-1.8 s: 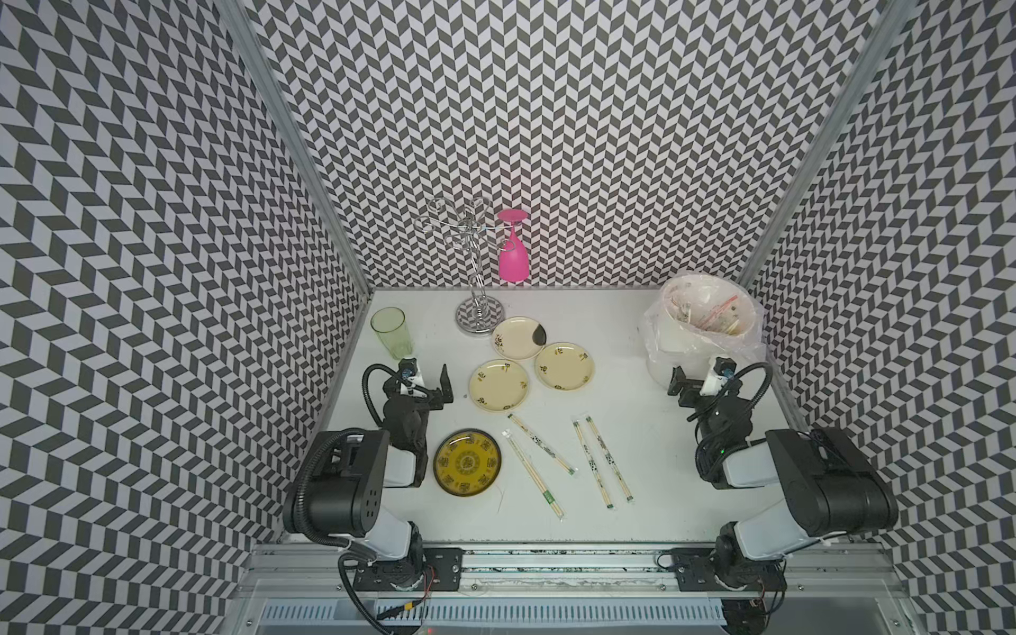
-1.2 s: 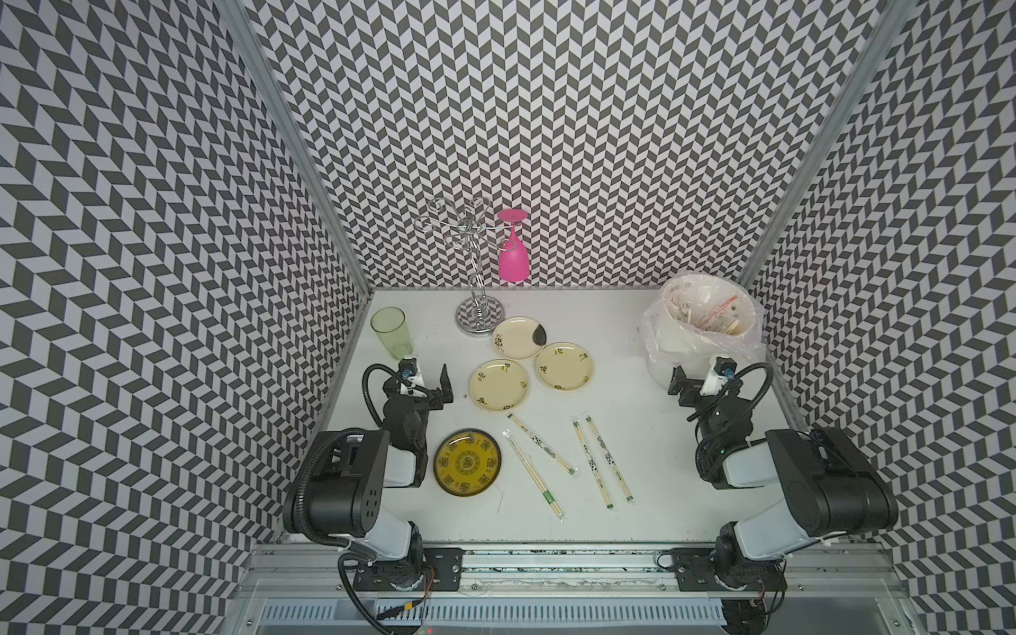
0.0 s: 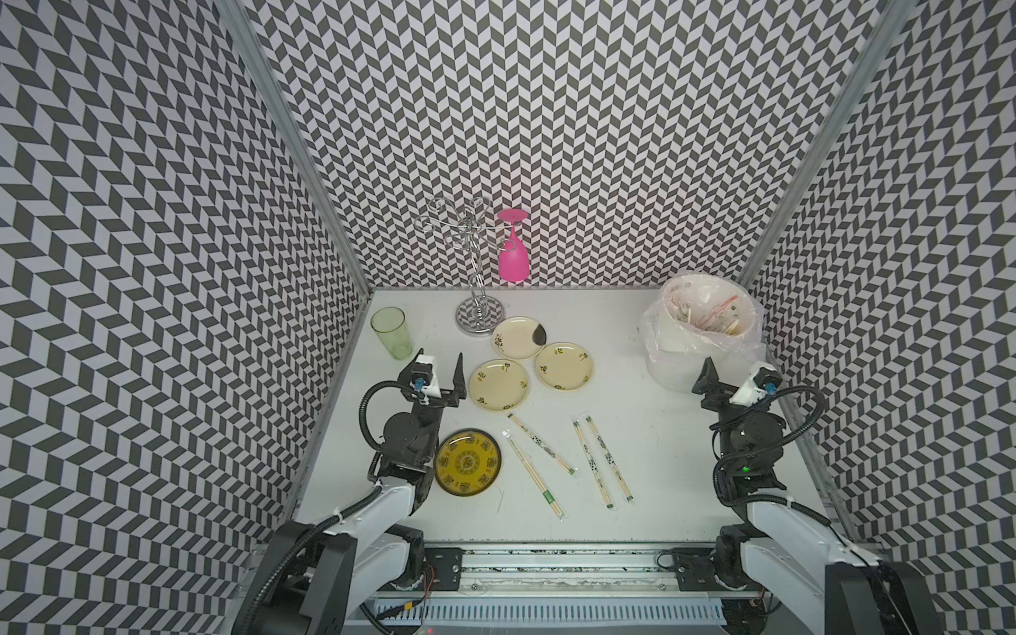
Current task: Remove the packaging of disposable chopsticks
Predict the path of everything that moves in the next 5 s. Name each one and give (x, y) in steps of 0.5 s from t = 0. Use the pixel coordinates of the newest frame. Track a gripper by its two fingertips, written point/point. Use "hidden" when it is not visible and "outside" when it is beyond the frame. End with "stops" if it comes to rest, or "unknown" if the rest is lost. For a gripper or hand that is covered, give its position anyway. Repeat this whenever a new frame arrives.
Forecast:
left gripper: (421, 349)/(460, 352) (468, 364)/(499, 380) (516, 378)/(537, 408) (543, 418)/(552, 457) (540, 433)/(545, 476) (531, 431)/(538, 471) (532, 432)/(540, 471) (527, 432)/(535, 471) (525, 431)/(533, 469) stops
right gripper: (708, 356)/(752, 367) (693, 362)/(731, 367) (678, 368)/(709, 367) (657, 384)/(681, 378) (611, 414)/(629, 404) (589, 434)/(605, 423) (591, 457)/(605, 446) (587, 473)/(603, 465) stops

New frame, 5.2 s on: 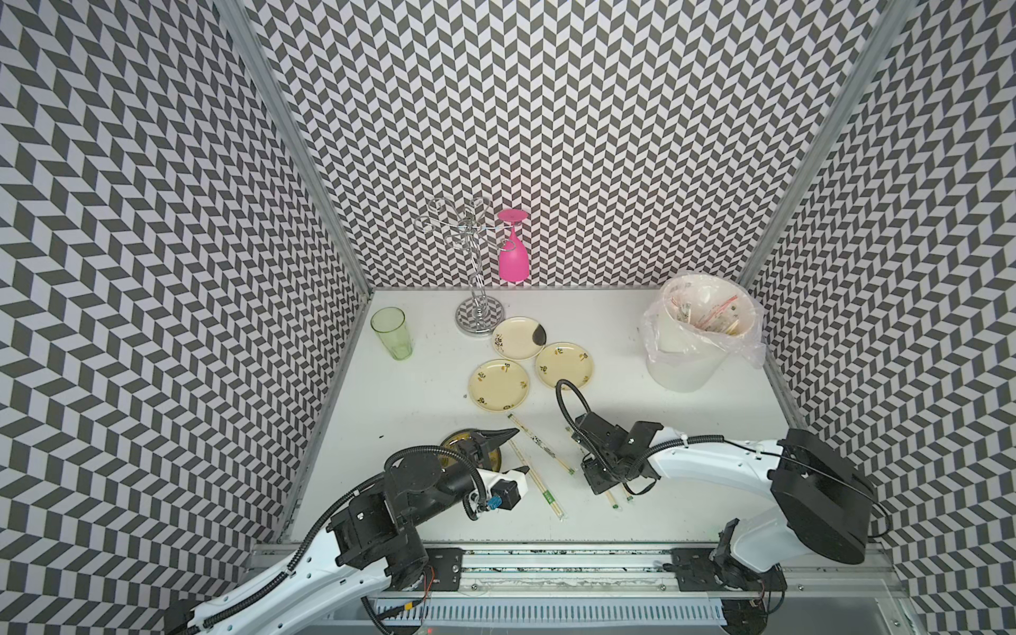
wooden chopsticks pair: (595, 464) (586, 414) (580, 410) (571, 422) (560, 424) (554, 373) (559, 367) (552, 367) (559, 352) (552, 362) (547, 356)
printed clear chopstick wrapper: (595, 464) (586, 414) (580, 409) (571, 420) (560, 422) (552, 370) (557, 364) (552, 364) (559, 349) (552, 359) (547, 355)
left gripper: (519, 429)/(530, 467) (528, 376)/(546, 408) (553, 373)/(559, 410) (567, 396)/(565, 425) (568, 416)/(568, 421) (564, 371)/(564, 376) (568, 364)/(568, 368) (562, 367)/(562, 371) (557, 359)/(560, 384) (567, 371)/(567, 376) (553, 359)/(555, 364)
right gripper: (594, 470)/(600, 467) (586, 428)/(589, 424) (579, 427)/(580, 422) (570, 438)/(572, 432) (560, 438)/(562, 432) (556, 430)/(564, 394) (549, 427)/(560, 395) (546, 406)/(551, 400) (548, 398)/(551, 394) (543, 413)/(556, 381) (547, 360)/(562, 322)

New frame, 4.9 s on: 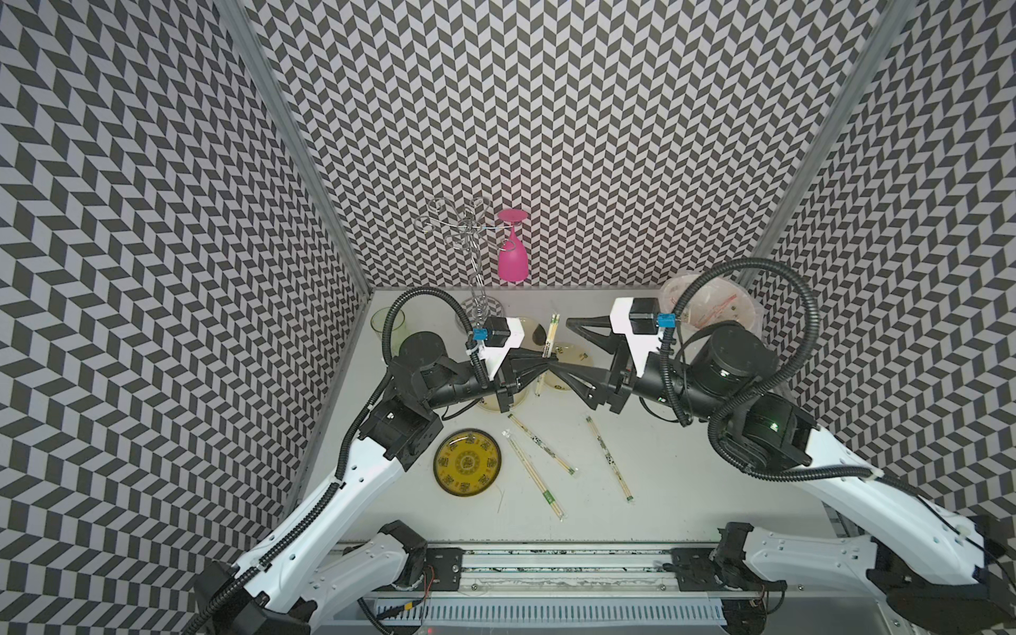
wooden chopsticks pair: (546, 356) (549, 360) (568, 343) (571, 348) (571, 357) (566, 352) (560, 349) (559, 345) stops
printed clear chopstick wrapper: (546, 354) (549, 359) (568, 342) (571, 348) (571, 357) (566, 352) (560, 348) (559, 344) stops
left gripper: (552, 359)/(554, 364) (560, 364)/(560, 368) (564, 362)/(566, 377) (567, 371)/(570, 392) (570, 388)/(571, 400) (570, 387)/(570, 393) (567, 371)/(569, 376) stops
right gripper: (548, 364)/(565, 321) (540, 335)/(544, 329) (556, 315)/(560, 307) (556, 326)/(558, 318) (553, 341)/(554, 333) (546, 351)/(554, 307) (565, 315)/(576, 281) (557, 299)/(566, 281) (560, 291)/(562, 285) stops

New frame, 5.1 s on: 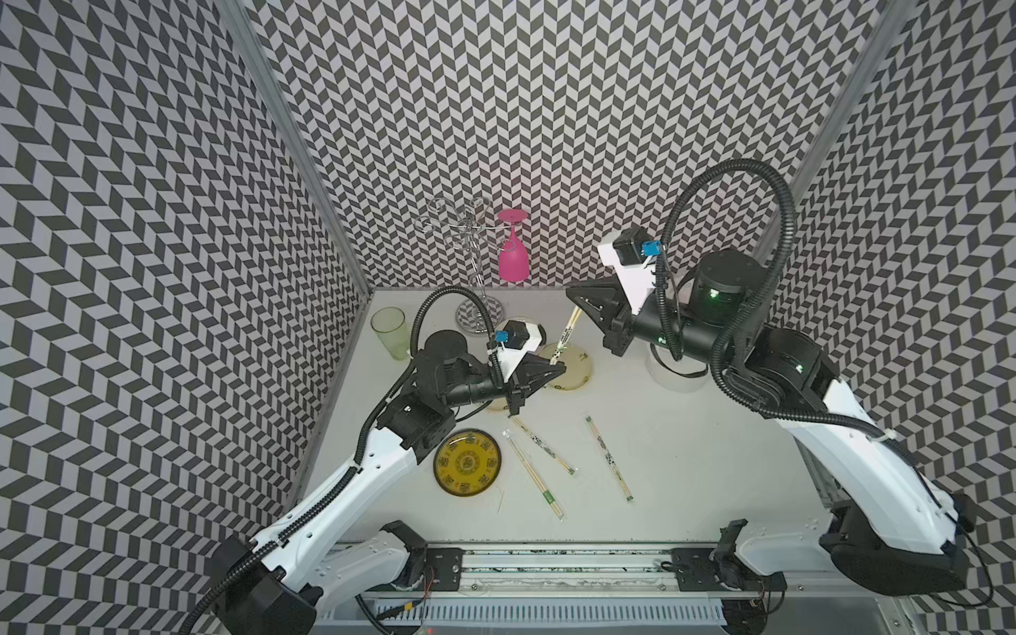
wooden chopsticks pair: (562, 341) (562, 341) (562, 347) (565, 339) (554, 324) (551, 322) (549, 332) (546, 334) stops
printed clear chopstick wrapper: (562, 340) (562, 340) (562, 347) (562, 352) (554, 360) (549, 361) (549, 367) stops
left gripper: (565, 364)/(567, 368) (565, 364)/(567, 368) (565, 369)/(567, 374) (564, 373)/(565, 378) (554, 356)/(556, 360) (548, 355)/(549, 360) (549, 362)/(549, 367) stops
right gripper: (567, 292)/(568, 287) (568, 289)/(570, 285) (568, 298)/(571, 293) (559, 343)/(564, 338) (541, 384)/(557, 370) (540, 401)/(560, 364) (571, 355)/(599, 310) (558, 366)/(580, 327) (545, 377)/(560, 344) (540, 356)/(554, 329) (539, 328)/(550, 311)

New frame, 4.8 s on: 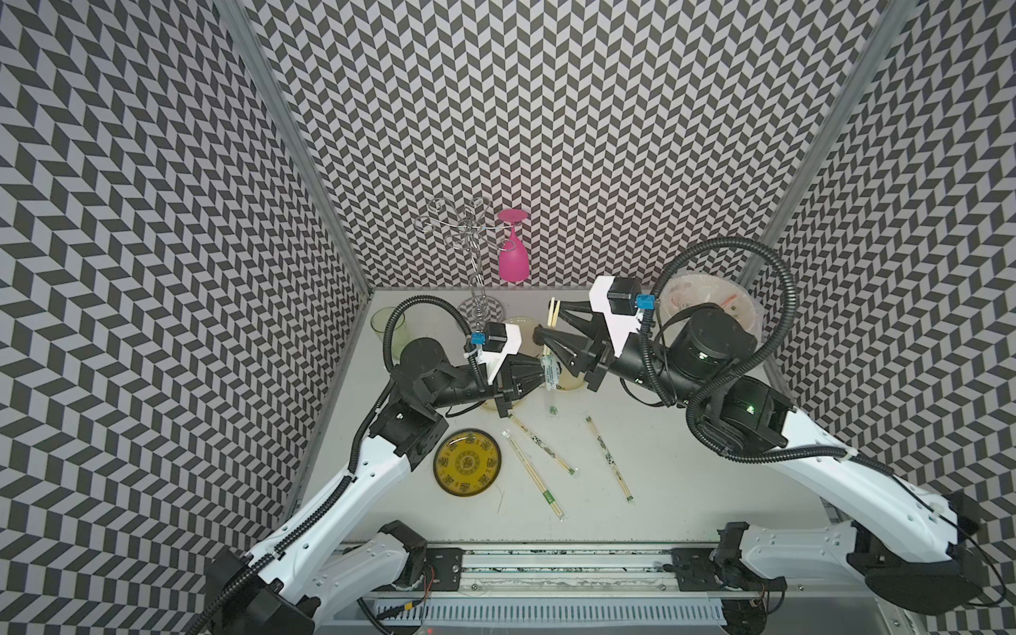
wooden chopsticks pair: (549, 340) (549, 341) (573, 310) (567, 310) (561, 311) (542, 317) (513, 325) (511, 327) (511, 329) stops
printed clear chopstick wrapper: (549, 370) (549, 373) (554, 368) (528, 352) (503, 337) (487, 326) stops
left gripper: (549, 367)/(549, 371) (549, 368)/(549, 373) (554, 367)/(554, 371) (527, 349)/(528, 353) (500, 331)/(503, 335) (484, 320)/(487, 323) stops
right gripper: (540, 330)/(556, 306) (537, 326)/(542, 318) (562, 291)/(567, 286) (559, 288)/(562, 283) (556, 286)/(558, 281) (541, 292)/(543, 288) (517, 303)/(518, 300) (514, 307)/(515, 304) (518, 311)/(519, 308) (522, 319)/(524, 316) (522, 319)/(525, 316)

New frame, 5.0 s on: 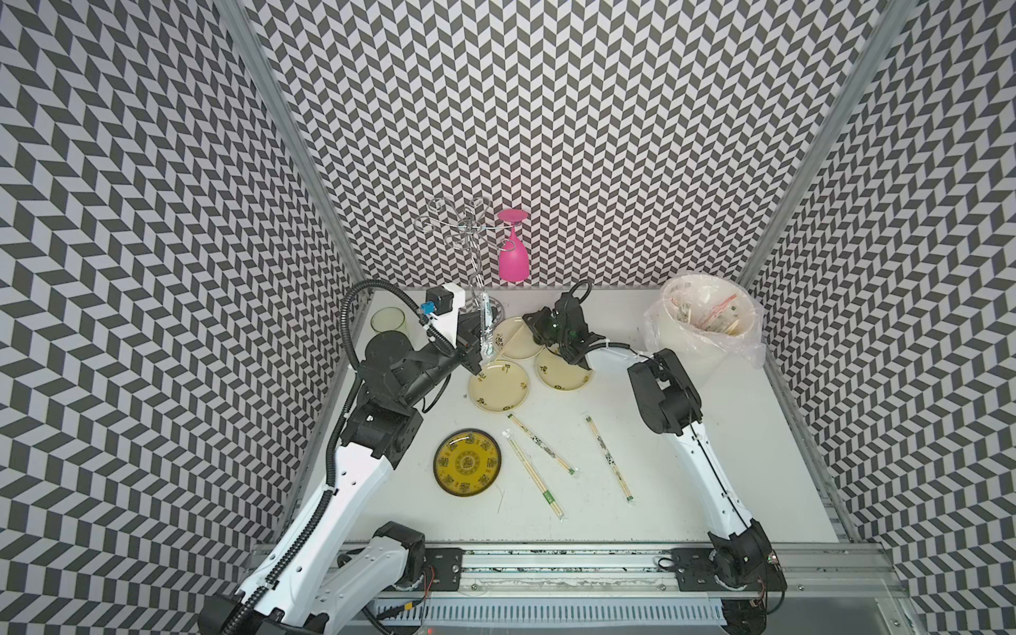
right gripper: (522, 319)/(525, 316) (532, 321)/(525, 306) (532, 322)/(525, 308) (532, 323)/(525, 310) (532, 324)/(527, 312) (533, 322)/(528, 309) (533, 308)/(526, 294) (527, 302)/(525, 289) (516, 316)/(524, 303) (490, 337)/(500, 320) (483, 335)/(487, 328)

